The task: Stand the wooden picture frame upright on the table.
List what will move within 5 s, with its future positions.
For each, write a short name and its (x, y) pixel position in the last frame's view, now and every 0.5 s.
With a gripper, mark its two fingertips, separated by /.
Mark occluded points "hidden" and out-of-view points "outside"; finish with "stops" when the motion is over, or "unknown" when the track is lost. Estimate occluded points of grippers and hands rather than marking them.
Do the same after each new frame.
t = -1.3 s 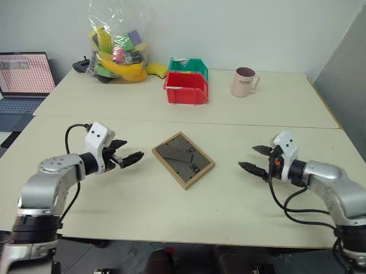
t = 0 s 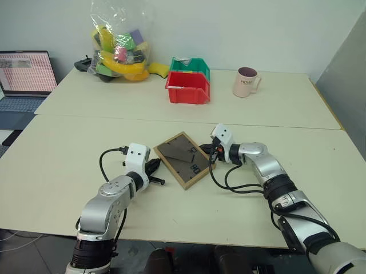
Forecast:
wooden picture frame: (184, 160) (195, 171) (197, 174) (197, 174) (192, 175) (188, 164) (184, 149) (183, 138) (188, 146) (194, 156) (195, 161)
left gripper: (159, 159)/(160, 161) (172, 163)/(174, 166) (163, 178)/(164, 177) (176, 186)/(179, 183) (191, 189)/(195, 186) (189, 179)/(192, 176) (182, 166)/(185, 164) (178, 157)/(181, 155) (182, 164)/(186, 162) (188, 173)/(192, 171) (190, 177)/(194, 175)
right gripper: (200, 146)/(199, 148) (214, 165)/(214, 166) (221, 162)/(221, 164) (217, 168)/(216, 169) (211, 169)/(210, 171) (200, 153)/(196, 160) (189, 133)/(181, 146) (182, 122)/(168, 141) (195, 124)/(185, 145) (210, 123)/(208, 146) (207, 133)/(207, 145)

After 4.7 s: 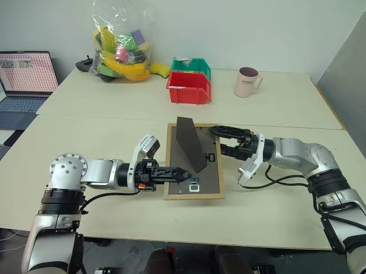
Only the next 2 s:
wooden picture frame: (195, 160) (195, 162) (193, 142) (186, 137) (192, 135)
left gripper: (189, 177)/(192, 175) (192, 176)/(195, 175) (154, 142)/(157, 139) (143, 140)/(159, 155) (143, 138)/(158, 152)
right gripper: (208, 129)/(207, 147) (206, 136)/(206, 143) (208, 135)/(209, 148) (198, 153)/(196, 161) (209, 156)/(204, 171)

